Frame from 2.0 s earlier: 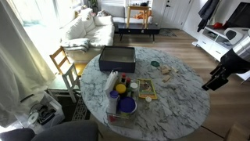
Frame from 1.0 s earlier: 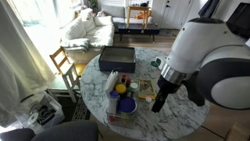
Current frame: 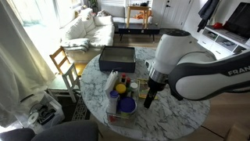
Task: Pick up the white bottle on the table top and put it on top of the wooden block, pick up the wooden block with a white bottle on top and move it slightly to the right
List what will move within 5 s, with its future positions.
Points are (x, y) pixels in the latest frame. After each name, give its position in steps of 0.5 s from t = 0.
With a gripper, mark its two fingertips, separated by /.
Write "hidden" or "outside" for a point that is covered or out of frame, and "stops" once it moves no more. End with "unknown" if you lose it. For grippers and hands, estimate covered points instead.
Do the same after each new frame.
small white bottle: (148, 103) (148, 103) (148, 102) (148, 101) (148, 99) (156, 82) (157, 83) (166, 76) (168, 74) stops
gripper: (152, 94)/(147, 107) (153, 94)/(148, 105) (152, 95)/(147, 106) (149, 100)/(147, 104) (150, 95)/(148, 99) (158, 79)/(156, 82) (161, 79)/(158, 82) (170, 73)/(167, 75) (171, 72)/(168, 74) stops

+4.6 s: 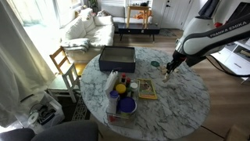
gripper: (171, 71)/(168, 73) (172, 71)/(168, 73) (174, 68)/(166, 72) (173, 72)/(165, 75) (175, 72)/(168, 75) (175, 74)/(169, 78) (174, 75)/(169, 79) (173, 75)/(168, 79) (173, 75)/(168, 79) (171, 75)/(167, 80) (171, 76)/(167, 81)

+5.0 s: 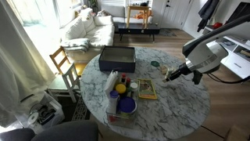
gripper: (171, 76)/(167, 81) (171, 77)/(166, 81) (170, 76)/(166, 81) (170, 76)/(166, 81) (170, 77)/(165, 82) (170, 76)/(165, 81) (169, 77)/(165, 81) (169, 76)/(165, 81) (168, 75)/(164, 79) (168, 72)/(164, 77) (166, 71)/(163, 76)

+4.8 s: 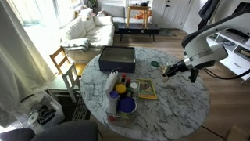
small white bottle: (167, 69) (166, 71) (166, 77) (168, 82) (170, 86) (170, 90) (169, 92) (167, 93) stops
flat wooden block: (164, 73) (163, 77) (164, 82) (166, 87) (167, 91) (168, 95) (166, 96) (164, 97) stops
gripper: (167, 71)/(163, 76) (164, 73)/(162, 79) (163, 79)/(164, 86) (164, 84)/(168, 92) (166, 88)/(170, 97) (166, 92)/(171, 100) (164, 93)/(169, 102) (162, 93)/(166, 102) stops

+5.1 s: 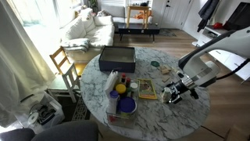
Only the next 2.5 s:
gripper: (163, 93)/(166, 103) (167, 92)/(172, 102) (178, 87)/(184, 97) (182, 78)/(189, 87) (177, 74)/(182, 82) (174, 74)/(174, 81)

